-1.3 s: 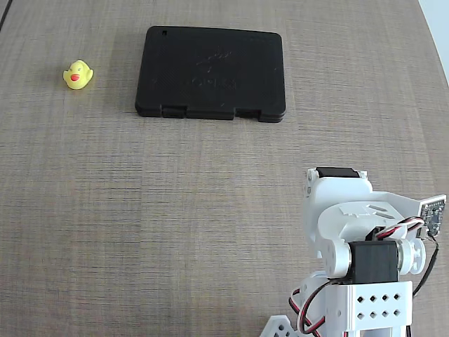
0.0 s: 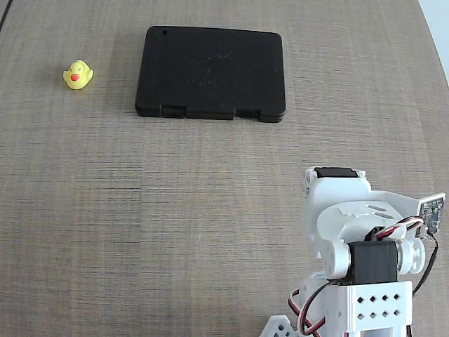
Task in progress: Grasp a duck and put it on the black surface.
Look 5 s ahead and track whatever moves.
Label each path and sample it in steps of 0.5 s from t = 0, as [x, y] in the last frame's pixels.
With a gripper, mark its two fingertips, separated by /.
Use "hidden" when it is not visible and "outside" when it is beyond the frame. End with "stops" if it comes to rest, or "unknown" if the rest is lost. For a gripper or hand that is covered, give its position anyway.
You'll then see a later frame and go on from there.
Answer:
yellow rubber duck: [78, 74] [78, 74] [78, 74] hidden [78, 74] [78, 74] [78, 74] hidden hidden hidden [224, 46]
gripper: [306, 181]/[307, 179] [257, 98]/[251, 55] [107, 90]/[84, 52] [69, 115]/[47, 84] [96, 85]/[78, 53] [92, 88]/[74, 56] [88, 90]/[70, 58] [86, 88]/[75, 70] [80, 80]/[78, 75] [96, 58]/[94, 54] [223, 46]/[222, 41]

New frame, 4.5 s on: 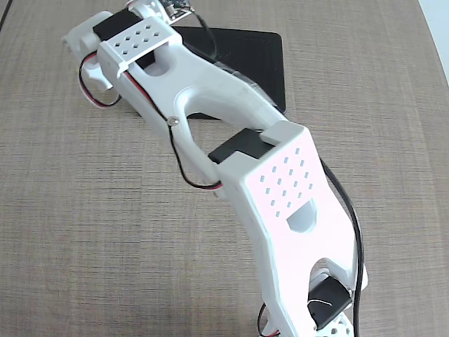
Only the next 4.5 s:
yellow rubber duck: hidden [224, 46] [220, 49] [213, 52] [209, 51] stops
gripper: [96, 58]/[94, 54] [223, 46]/[222, 41] [218, 46]/[217, 41] [213, 59]/[212, 51] [217, 60]/[212, 35] [316, 76]/[320, 56] [317, 135]/[317, 135] [306, 189]/[306, 189] [304, 199]/[304, 199] [304, 199]/[304, 199]

